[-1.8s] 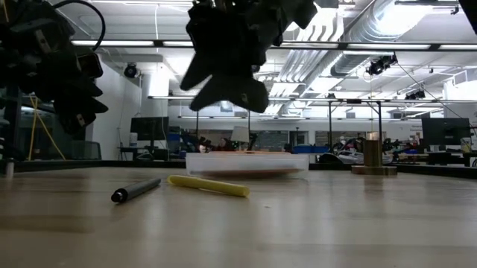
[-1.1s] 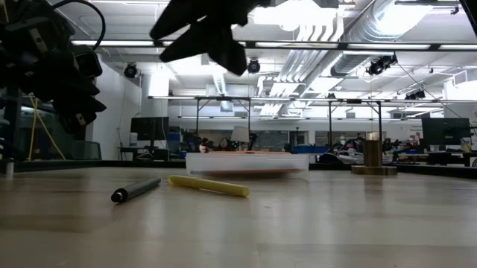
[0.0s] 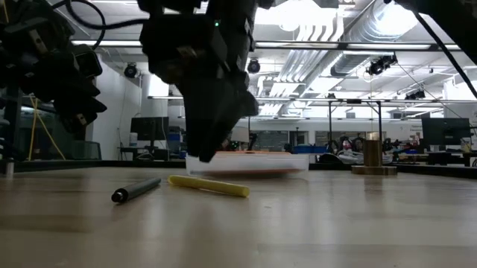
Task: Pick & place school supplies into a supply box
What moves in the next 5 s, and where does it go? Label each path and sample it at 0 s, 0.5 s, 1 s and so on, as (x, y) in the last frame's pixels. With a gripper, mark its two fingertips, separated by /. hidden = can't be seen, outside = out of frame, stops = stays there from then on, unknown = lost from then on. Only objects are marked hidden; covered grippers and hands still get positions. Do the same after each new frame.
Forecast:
yellow highlighter: (208, 186) (208, 186) (208, 186) (208, 185) (202, 147) (169, 62) (120, 2) (121, 4) (121, 5) (123, 7) (124, 10)
robot's left gripper: (102, 112)/(95, 95) (103, 112)/(95, 96) (103, 113)/(95, 96) (103, 113)/(95, 96) (104, 111)/(96, 94) (111, 83)/(101, 63) (123, 14)/outside (126, 18)/outside (126, 17)/outside (128, 12)/outside (129, 12)/outside
robot's right gripper: (193, 155)/(201, 158) (203, 204)/(211, 203) (207, 212)/(212, 211) (211, 204)/(211, 204) (203, 153)/(204, 153) (166, 56)/(166, 56) outside outside (122, 2)/(122, 2) (124, 5)/(124, 5) (127, 9)/(127, 9)

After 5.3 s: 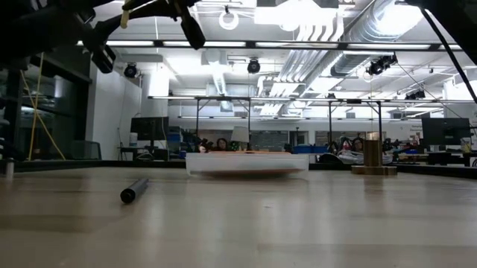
yellow highlighter: (125, 11) (122, 16) (120, 20) (117, 25) (118, 26) (120, 28) (121, 31) (118, 29) (130, 33) (142, 38) (154, 42)
robot's left gripper: (130, 15)/outside (135, 22)/(124, 2) (136, 24)/(127, 5) (135, 23)/(129, 11) (134, 22)/(130, 14) (135, 23)/(131, 15) (135, 24)/(131, 16) (133, 23)/(129, 14) (140, 17)/(137, 9) (157, 24)/(155, 16) (169, 34)/(167, 27)
robot's right gripper: (127, 11)/(127, 11) (125, 8)/(125, 8) (119, 11)/(119, 11) (116, 15)/(116, 15) (116, 16)/(116, 16) (111, 7)/(117, 19) (117, 9)/(128, 33) (159, 65)/(172, 79) (201, 43)/(211, 51) (235, 44)/(243, 47) (272, 12)/(278, 22)

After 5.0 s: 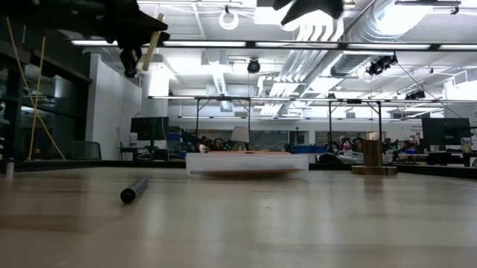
yellow highlighter: (154, 42) (196, 56) (223, 73) (233, 95) (237, 118) (241, 127) (238, 128) (241, 141) (243, 148) hidden hidden
robot's left gripper: (169, 34)/(167, 27) (210, 49)/(210, 44) (244, 66)/(245, 62) (250, 95)/(251, 92) (254, 117)/(255, 116) (257, 128)/(257, 127) (254, 130)/(255, 129) (256, 147)/(256, 147) (254, 158)/(255, 158) stops
robot's right gripper: (272, 12)/(278, 22) (316, 23)/(319, 35) (342, 32)/(343, 45) (352, 38)/(351, 51) (358, 46)/(356, 60) stops

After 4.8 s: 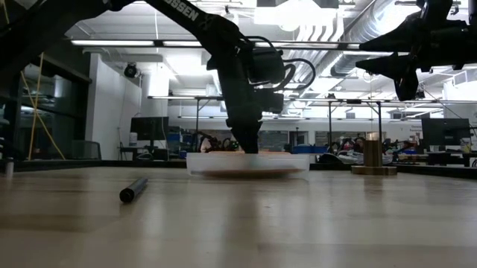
robot's left gripper: (254, 161)/(255, 162) (256, 133)/(256, 132) (233, 94)/(236, 90) (208, 43)/(213, 34) (193, 5)/outside outside outside (148, 23)/(175, 17) (163, 82)/(191, 79) (141, 138)/(172, 137) (122, 173)/(154, 172)

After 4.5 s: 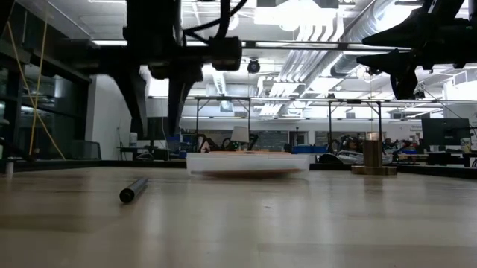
dark grey pen: (134, 191) (134, 191) (133, 190) (133, 190) (118, 190) (121, 185) (142, 141) (206, 63) (249, 16) hidden hidden
robot's left gripper: (141, 138)/(172, 137) (122, 173)/(154, 172) (118, 194)/(150, 193) (115, 203)/(141, 203) (132, 201)/(135, 201) (137, 187)/(141, 187) (166, 144)/(168, 143) (220, 63)/(221, 62) (260, 14)/(261, 12) outside outside

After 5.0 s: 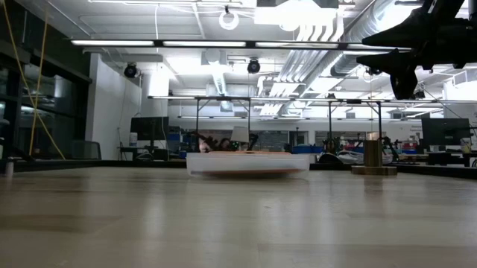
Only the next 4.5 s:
dark grey pen: hidden hidden (256, 51) (245, 63) (234, 74) (229, 70) (230, 79) (241, 101) (244, 122) (246, 138)
robot's left gripper: outside outside (265, 46)/(266, 44) (248, 73)/(250, 72) (241, 81)/(242, 80) (236, 63)/(237, 62) (241, 76)/(241, 75) (250, 97)/(250, 96) (253, 120)/(253, 119) (255, 138)/(255, 138)
robot's right gripper: (360, 43)/(357, 57) (360, 44)/(357, 58) (360, 44)/(357, 58) (360, 44)/(357, 58) (360, 44)/(357, 58) (357, 49)/(356, 62) (357, 50)/(356, 63) stops

